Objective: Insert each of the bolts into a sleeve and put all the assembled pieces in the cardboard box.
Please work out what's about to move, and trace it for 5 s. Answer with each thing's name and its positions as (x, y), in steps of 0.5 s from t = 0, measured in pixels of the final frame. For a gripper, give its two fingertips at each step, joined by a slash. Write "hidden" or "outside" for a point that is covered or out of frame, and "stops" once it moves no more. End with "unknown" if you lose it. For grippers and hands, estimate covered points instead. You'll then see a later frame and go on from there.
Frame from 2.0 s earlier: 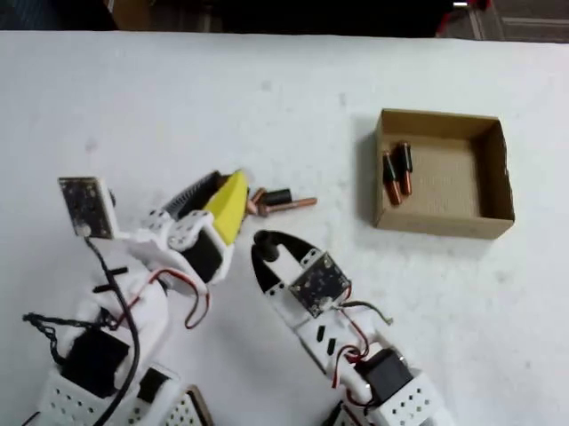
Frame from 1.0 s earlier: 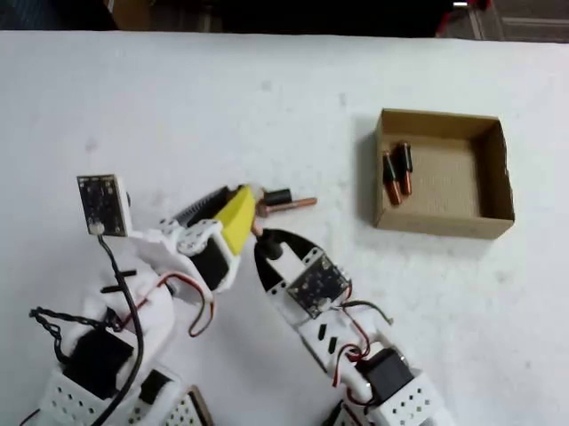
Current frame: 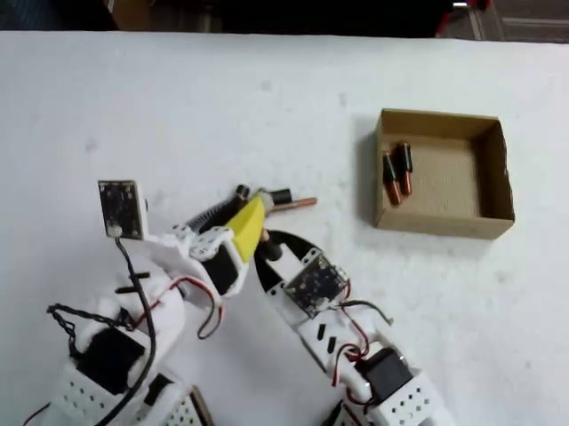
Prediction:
copper bolt: (263, 217) (270, 238) (272, 246) (272, 246) (273, 246) (272, 246) (272, 247) (271, 248) (282, 244) (296, 238) (326, 224)
black sleeve: (269, 246) (270, 247) (270, 248) (270, 248) (272, 247) (272, 246) (272, 247) (272, 248) (283, 245) (297, 240) (326, 227)
left gripper: (244, 196)/(260, 195) (254, 215)/(271, 215) (259, 222)/(276, 222) (260, 221)/(278, 222) (255, 220)/(286, 225) (242, 212)/(284, 216) (221, 199)/(250, 202) (196, 188)/(202, 190) (175, 192)/(181, 193) (160, 197)/(165, 198) (161, 207)/(167, 208)
right gripper: (258, 244)/(274, 233) (259, 245)/(275, 234) (260, 245)/(276, 234) (260, 245)/(276, 234) (261, 244)/(277, 234) (261, 243)/(277, 233) (260, 243)/(276, 233) (260, 244)/(276, 233) (270, 241)/(288, 231) (284, 235)/(302, 226) (314, 221)/(334, 214)

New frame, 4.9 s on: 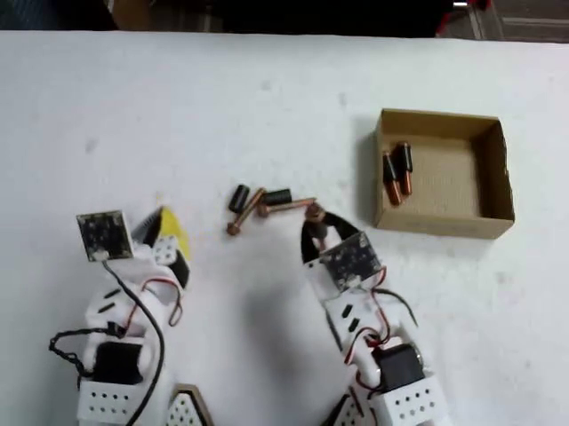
copper bolt: (317, 225) (360, 218) (391, 208) (405, 201) hidden hidden hidden hidden hidden hidden hidden
black sleeve: (317, 228) (359, 222) (390, 213) (405, 206) hidden hidden hidden hidden hidden hidden hidden
right gripper: (306, 223)/(325, 215) (348, 214)/(370, 209) (379, 203)/(402, 200) (397, 190)/(421, 186) (409, 174)/(430, 170) (420, 159)/(440, 154) (424, 152)/(442, 148) (417, 159)/(435, 158) (413, 163)/(430, 163) stops

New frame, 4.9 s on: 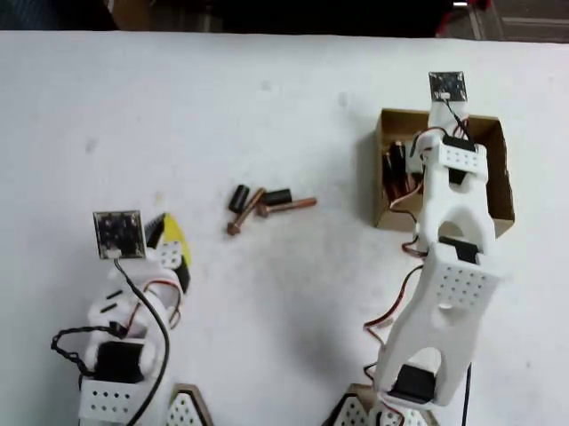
copper bolt: (286, 206) (286, 206) (286, 206) (286, 206) (286, 206) (286, 206) (286, 206) (286, 206) (290, 212) (294, 221) (297, 227)
left gripper: (164, 213)/(169, 214) (164, 213)/(169, 214) (164, 213)/(169, 214) (164, 213)/(169, 214) (164, 213)/(169, 214) (164, 213)/(169, 214) (145, 213)/(150, 214) (138, 213)/(143, 214) stops
right gripper: (413, 162)/(429, 162) (413, 162)/(429, 162) (410, 162)/(431, 162) (414, 159)/(437, 159) (410, 147)/(435, 148) (362, 146)/(389, 143) (289, 176)/(313, 167) (276, 201)/(298, 190) (276, 210)/(299, 198) (276, 215)/(300, 203) (276, 219)/(300, 208)

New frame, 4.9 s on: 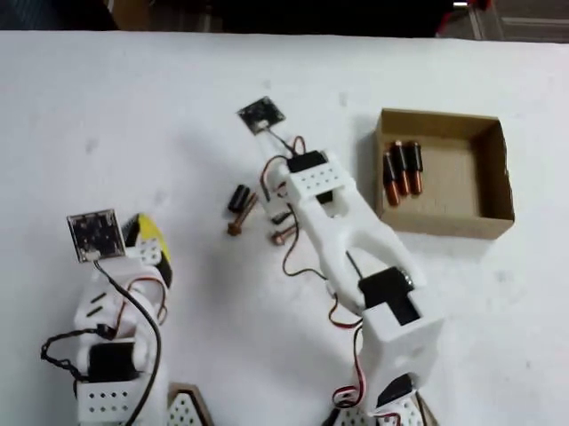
black sleeve: hidden hidden hidden hidden hidden hidden hidden (346, 219) (369, 220) (392, 221) (392, 217)
left gripper: (137, 213)/(142, 214) (137, 213)/(142, 214) (137, 213)/(142, 214) (137, 213)/(142, 214) (137, 213)/(142, 214) (137, 213)/(142, 214) (137, 213)/(142, 214) (138, 214)/(143, 214) (141, 216)/(147, 217) (145, 219)/(150, 220) (150, 223)/(156, 224)
right gripper: (276, 219)/(300, 207) (275, 218)/(300, 214) (279, 214)/(300, 209) (284, 209)/(300, 205) (290, 185)/(308, 180) (302, 186)/(322, 179) (318, 205)/(338, 199) (334, 221)/(356, 215) (357, 220)/(379, 216) (380, 219)/(403, 217) (380, 214)/(402, 213)

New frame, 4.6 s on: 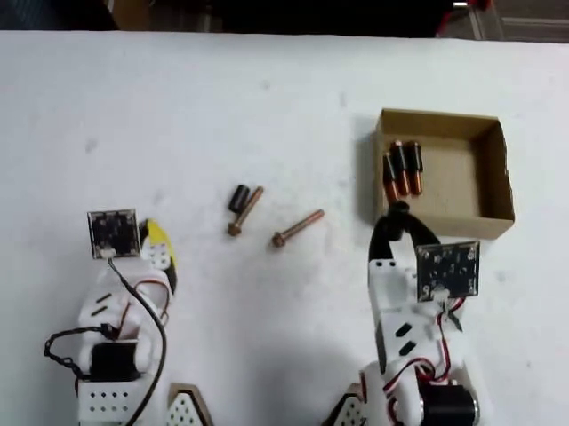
black sleeve: (397, 221) (391, 215) (385, 210) stops
left gripper: (146, 219)/(151, 220) (151, 224)/(157, 225) (157, 230)/(162, 231) (158, 227)/(163, 228) (177, 221)/(186, 224) (207, 227)/(220, 232) (219, 230)/(235, 236) (229, 232)/(246, 241) (229, 234)/(247, 245) (229, 233)/(246, 243) (229, 233)/(241, 240)
right gripper: (384, 218)/(407, 217) (379, 213)/(401, 211) (374, 207)/(395, 206) (372, 204)/(391, 202) stops

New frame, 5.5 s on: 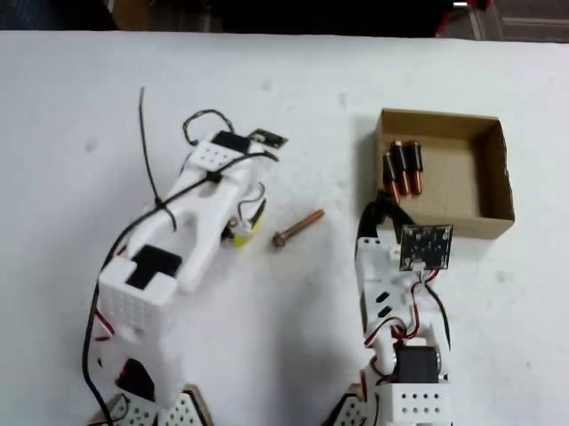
copper bolt: (242, 215) hidden hidden (189, 224) (188, 235) (185, 238) (181, 233) (178, 225) (174, 212) (168, 214) (176, 233)
left gripper: (225, 238)/(237, 245) (197, 229)/(210, 236) (172, 239)/(184, 246) (165, 248)/(179, 254) (167, 258)/(181, 264) (169, 262)/(184, 267) (167, 260)/(182, 264) (162, 251)/(177, 255) (159, 240)/(173, 244) (151, 241)/(165, 246) (156, 256)/(170, 261)

